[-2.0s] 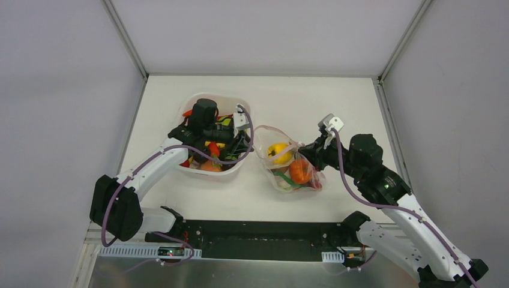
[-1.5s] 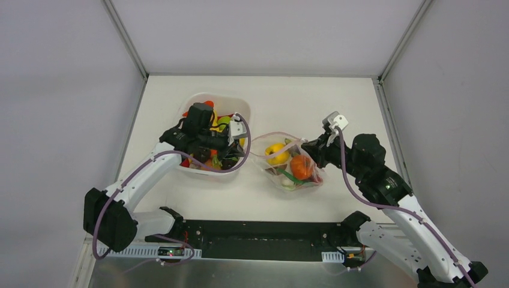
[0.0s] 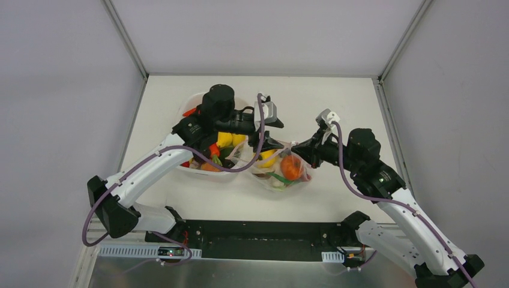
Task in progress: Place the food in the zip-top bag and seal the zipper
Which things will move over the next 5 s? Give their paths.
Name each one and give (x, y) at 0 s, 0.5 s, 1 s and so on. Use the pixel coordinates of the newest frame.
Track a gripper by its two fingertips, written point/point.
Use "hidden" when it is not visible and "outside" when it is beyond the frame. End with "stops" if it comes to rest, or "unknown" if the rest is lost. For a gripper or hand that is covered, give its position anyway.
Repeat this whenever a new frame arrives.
robot's left gripper: (285, 126)/(285, 145) (298, 133)/(297, 143) (297, 143)/(297, 149) (296, 137)/(296, 146) (297, 141)/(297, 142) (289, 144)/(289, 146) (289, 146)/(288, 147) (288, 147)/(288, 148) (269, 147)/(269, 148) (261, 148)/(261, 149) (266, 147)/(266, 149)
robot's right gripper: (292, 148)/(292, 147) (292, 148)/(292, 148) (292, 147)/(292, 147) (293, 147)/(293, 147) (294, 147)/(294, 147) (293, 148)/(293, 148) (287, 152)/(293, 144) (289, 149)/(289, 148) (297, 147)/(298, 147) (290, 151)/(298, 140) (277, 155)/(285, 139)

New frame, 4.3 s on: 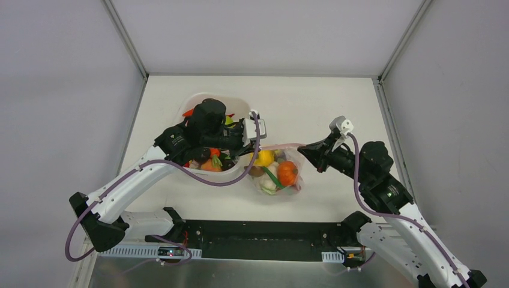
clear zip-top bag with toy food: (276, 169) (275, 170) (274, 170) (275, 169) (278, 168) (279, 166) (280, 164) (284, 149) (288, 131) (287, 140) (285, 151)
robot's left gripper: (261, 147)/(261, 148) (265, 147)/(265, 148) (266, 148)/(266, 149) (267, 148)/(267, 149) (252, 149)/(253, 150) (239, 150)/(239, 151) (236, 147)/(238, 151) (223, 128)/(239, 149) (213, 121)/(235, 138) (208, 119)/(231, 133) (181, 124)/(207, 122)
robot's right gripper: (298, 147)/(298, 147) (281, 153)/(291, 135) (277, 154)/(282, 143) (283, 148)/(283, 148) (289, 148)/(289, 148) (291, 146)/(291, 146) (292, 145)/(292, 145) (297, 133)/(297, 133) (299, 105)/(300, 105) (293, 156)/(304, 141) (314, 120)/(336, 126)

